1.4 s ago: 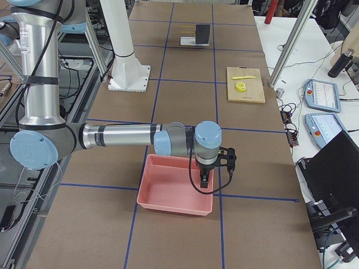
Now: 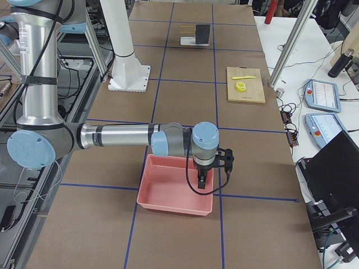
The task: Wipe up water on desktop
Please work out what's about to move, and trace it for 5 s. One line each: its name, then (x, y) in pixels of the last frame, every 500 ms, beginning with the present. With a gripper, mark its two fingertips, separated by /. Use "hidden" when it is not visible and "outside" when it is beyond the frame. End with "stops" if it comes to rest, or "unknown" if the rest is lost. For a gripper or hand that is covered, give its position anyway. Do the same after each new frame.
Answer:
robot's left gripper: outside outside outside outside outside/(209, 0) (205, 12)/(207, 14) (203, 19)/(205, 21) (202, 22)/(204, 24) (202, 24)/(203, 26) (201, 26)/(202, 28) (201, 27)/(201, 28)

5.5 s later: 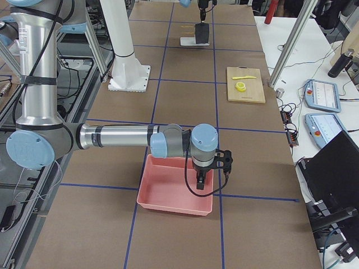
dark grey cloth: (202, 34) (206, 28) (211, 22) (215, 24) (218, 35) (217, 44) (214, 52) (208, 58) (200, 63) (196, 66) (196, 68)
robot's left gripper: (200, 27)/(201, 28) (202, 22)/(202, 22) (209, 14)/(209, 14) (217, 12)/(217, 12) (220, 25)/(221, 25) (218, 37)/(218, 37) (212, 47)/(212, 47) (206, 52)/(207, 51) (202, 54)/(203, 54) (198, 57)/(198, 57) (196, 59)/(196, 59)
robot's right gripper: (202, 165)/(200, 185) (202, 165)/(201, 185) (202, 166)/(200, 185) (211, 154)/(212, 173) (214, 131)/(218, 149) (210, 103)/(217, 117) (201, 80)/(211, 91) (193, 65)/(202, 75) (191, 63)/(201, 73) (190, 64)/(199, 73) (192, 66)/(197, 71)

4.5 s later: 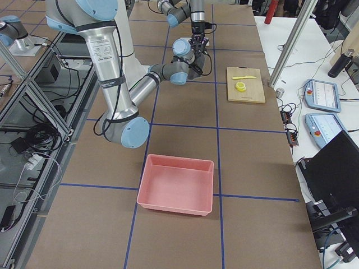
dark grey cloth: (196, 66) (196, 68) (195, 70) (195, 72) (199, 81) (203, 94) (209, 118) (212, 137) (205, 140) (193, 135) (179, 126)
robot's left gripper: (198, 57)/(198, 57) (196, 59)/(196, 59) (196, 60)/(197, 60) (195, 60)/(198, 60) (194, 55)/(205, 55) (203, 41)/(210, 42) (210, 32)/(214, 34) (211, 15)/(212, 22) outside/(213, 6) outside/(214, 3) outside/(216, 2)
robot's right gripper: (190, 64)/(199, 73) (192, 66)/(197, 71) (194, 68)/(195, 69) (194, 69)/(194, 69) (196, 72)/(196, 72) (203, 89)/(203, 89) (210, 114)/(211, 114) (214, 131)/(215, 132) (204, 135)/(205, 135) (185, 128)/(186, 129) (164, 112)/(164, 112)

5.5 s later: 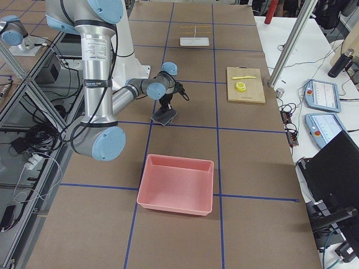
dark grey cloth: (164, 116) (175, 125) (186, 134) (194, 139) (187, 127) (180, 117) (179, 116) (193, 124) (204, 130) (210, 131) (214, 135)
robot's right gripper: (164, 113)/(164, 113) (180, 131)/(181, 131) (199, 144)/(199, 144) (200, 136)/(201, 136) (188, 118)/(188, 119) (175, 106)/(175, 106) (180, 112)/(181, 112) (198, 123)/(198, 124) (213, 130)/(213, 131) (223, 130)/(223, 130) (216, 127)/(216, 128)

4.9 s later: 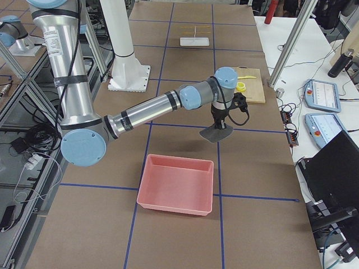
dark grey cloth: (216, 133) (202, 150) (188, 167) (183, 181) (179, 191) stops
robot's right gripper: (217, 127)/(217, 127) (205, 137)/(205, 138) (188, 163)/(188, 163) (179, 170)/(180, 175) (185, 168)/(187, 187) (188, 169)/(190, 189) (193, 166)/(194, 185) (202, 167)/(201, 186) (202, 173)/(200, 193) stops

